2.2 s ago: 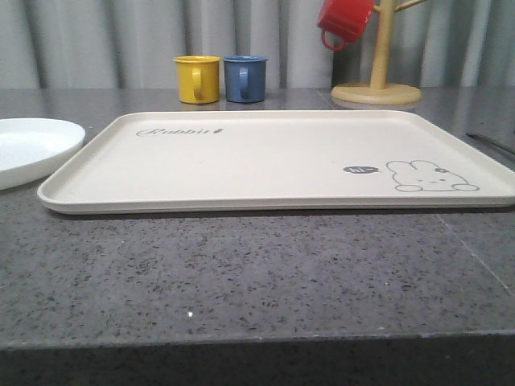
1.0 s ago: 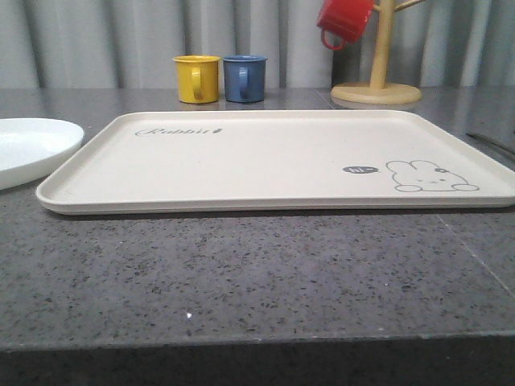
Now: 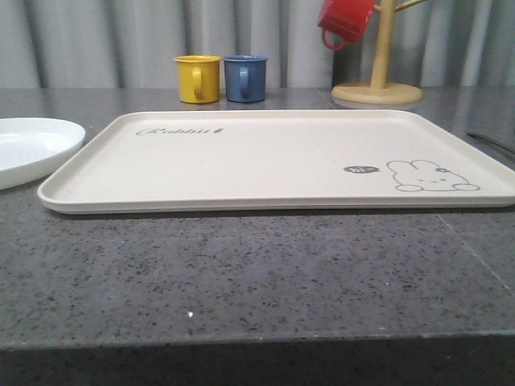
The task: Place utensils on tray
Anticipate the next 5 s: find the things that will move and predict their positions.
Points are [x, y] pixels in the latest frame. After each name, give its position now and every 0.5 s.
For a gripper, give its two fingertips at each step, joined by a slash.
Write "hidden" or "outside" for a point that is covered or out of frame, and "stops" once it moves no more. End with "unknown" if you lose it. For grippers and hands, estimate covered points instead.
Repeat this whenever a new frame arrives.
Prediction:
white plate: [3, 152] [3, 152] [3, 152] [2, 152] [8, 107] [101, 99] [184, 132] [197, 158] stops
robot's left gripper: outside outside outside outside outside [36, 21]/[38, 21] [132, 126]/[134, 126] [111, 70]/[142, 67] outside outside outside

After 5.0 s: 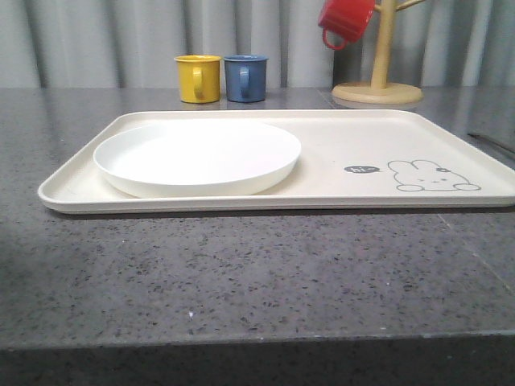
metal fork: [509, 151] [509, 151] [508, 151] [494, 116] [419, 113] [358, 151] [356, 162] stops
robot's right gripper: outside outside outside outside [368, 86]/[375, 87] [344, 136]/[359, 138] [355, 78]/[389, 79] outside outside outside [493, 129]/[509, 131]

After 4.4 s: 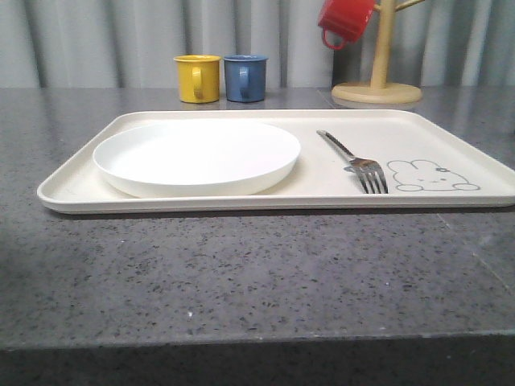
metal spoon: hidden hidden hidden hidden hidden hidden hidden hidden [469, 109] [452, 147] [451, 158]
robot's right gripper: outside outside [423, 133]/[438, 137] [400, 146]/[435, 156] outside outside outside outside [467, 106]/[474, 108] [443, 139]/[454, 141] [436, 77]/[468, 83]

